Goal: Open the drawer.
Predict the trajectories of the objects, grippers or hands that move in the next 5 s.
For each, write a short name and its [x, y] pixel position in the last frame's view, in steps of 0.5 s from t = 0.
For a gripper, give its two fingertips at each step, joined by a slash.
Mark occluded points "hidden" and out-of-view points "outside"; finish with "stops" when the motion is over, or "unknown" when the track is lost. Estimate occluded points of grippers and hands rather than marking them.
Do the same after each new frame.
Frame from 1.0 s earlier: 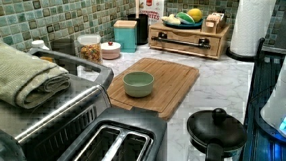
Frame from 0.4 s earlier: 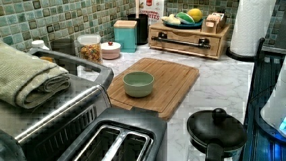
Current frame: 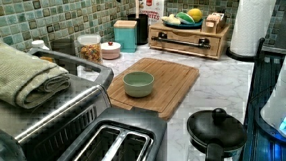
robot gripper: outside [138, 11]/[150, 9] [154, 14]/[166, 10] [164, 16]/[174, 11] [169, 23]/[177, 17] [172, 32]/[178, 25] [173, 36]/[179, 28] [168, 38]/[175, 31] [167, 45]/[176, 37] [172, 46]/[181, 38] [177, 52]/[186, 44]

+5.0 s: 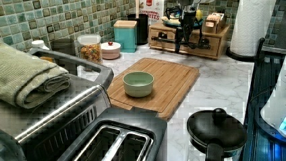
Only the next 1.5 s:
wooden drawer with black handle: [186, 38] [186, 38] [184, 40] [179, 45]
robot gripper: [177, 52]/[186, 44] [175, 54]/[185, 46] [170, 57]/[181, 49] [161, 62]/[173, 54]

